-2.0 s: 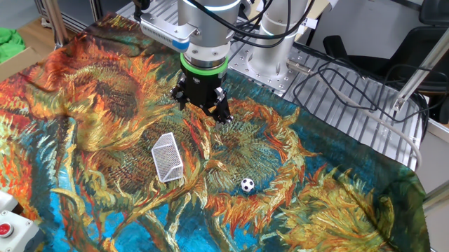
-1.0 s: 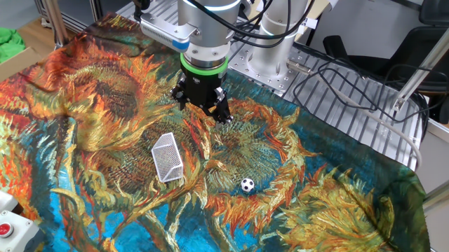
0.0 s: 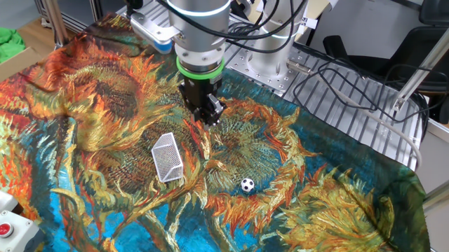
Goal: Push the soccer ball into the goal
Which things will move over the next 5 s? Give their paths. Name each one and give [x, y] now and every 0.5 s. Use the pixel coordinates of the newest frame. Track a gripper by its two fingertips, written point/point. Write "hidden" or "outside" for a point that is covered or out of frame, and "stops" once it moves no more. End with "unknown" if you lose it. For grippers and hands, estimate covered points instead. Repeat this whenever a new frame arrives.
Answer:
gripper: [208, 127]/[198, 119] [208, 127]/[208, 127] [217, 135]/[217, 135] [230, 145]/[230, 145] [235, 152]/[235, 152] [235, 151]/[235, 151] [235, 152]/[235, 152] [234, 152]/[234, 152] [236, 152]/[236, 152] [245, 162]/[245, 162] [252, 174]/[252, 174]

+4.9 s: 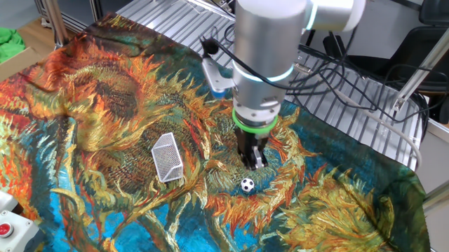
gripper: [250, 170]/[250, 170] [255, 178]/[255, 178] [260, 185]/[260, 185] stops

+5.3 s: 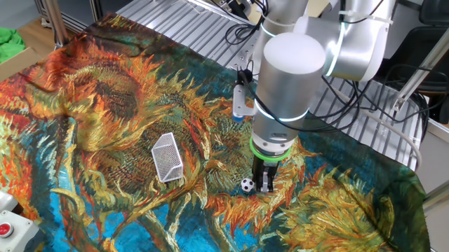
black and white soccer ball: [247, 185] [244, 184] [234, 179] [227, 176] [230, 175] hidden [236, 168] [236, 168] [236, 168] [235, 168] [217, 164]
gripper: [260, 187]/[260, 187] [258, 188]/[258, 188] [250, 187]/[250, 187] [245, 187]/[245, 187] [237, 186]/[237, 186] [235, 180]/[235, 180] [242, 180]/[242, 180] [248, 177]/[248, 177] [249, 171]/[249, 171] [246, 171]/[246, 171] [228, 179]/[228, 179]

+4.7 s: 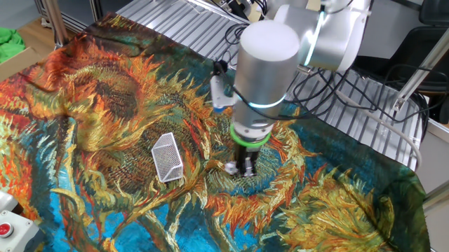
black and white soccer ball: [231, 167] [211, 162] [205, 160] stops
gripper: [243, 173]/[243, 173] [226, 179]/[226, 179] [228, 176]/[228, 176] [233, 173]/[233, 173] [231, 173]/[231, 173] [228, 174]/[228, 174] [230, 173]/[230, 173] [231, 173]/[231, 173] [230, 173]/[230, 173] [230, 172]/[230, 172] [228, 175]/[228, 175]

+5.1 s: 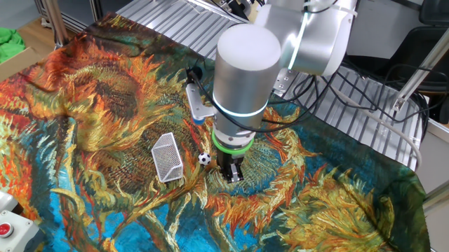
black and white soccer ball: [204, 159] [204, 159] [204, 159] [204, 159] [204, 159] [204, 159] [201, 159] [195, 157] [188, 156] [173, 157] [164, 157]
gripper: [227, 176]/[227, 176] [220, 184]/[220, 184] [221, 183]/[221, 183] [220, 185]/[220, 185] [220, 185]/[220, 185] [223, 176]/[223, 176] [221, 163]/[221, 163] [221, 159]/[221, 159] [213, 160]/[213, 160] [195, 154]/[195, 154] [203, 151]/[203, 151]

